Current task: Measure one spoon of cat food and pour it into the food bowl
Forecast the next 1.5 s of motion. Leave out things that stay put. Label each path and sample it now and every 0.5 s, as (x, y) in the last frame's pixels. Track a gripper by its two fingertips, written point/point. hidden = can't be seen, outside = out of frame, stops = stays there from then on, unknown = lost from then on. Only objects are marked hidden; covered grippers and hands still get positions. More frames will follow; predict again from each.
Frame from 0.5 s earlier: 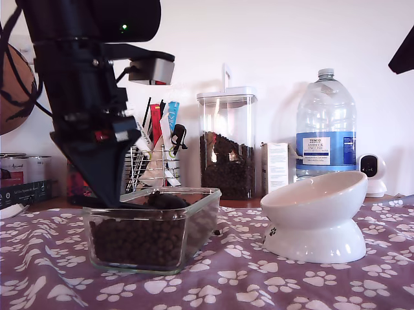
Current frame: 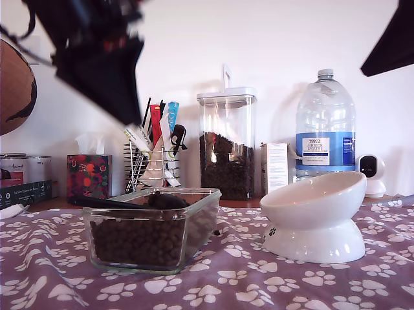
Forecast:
left gripper: (128, 125)/(139, 124) (68, 96)/(75, 93) outside outside
right gripper: (367, 76)/(361, 69) (371, 28)/(366, 23) (385, 64)/(381, 57) (395, 98)/(392, 90)

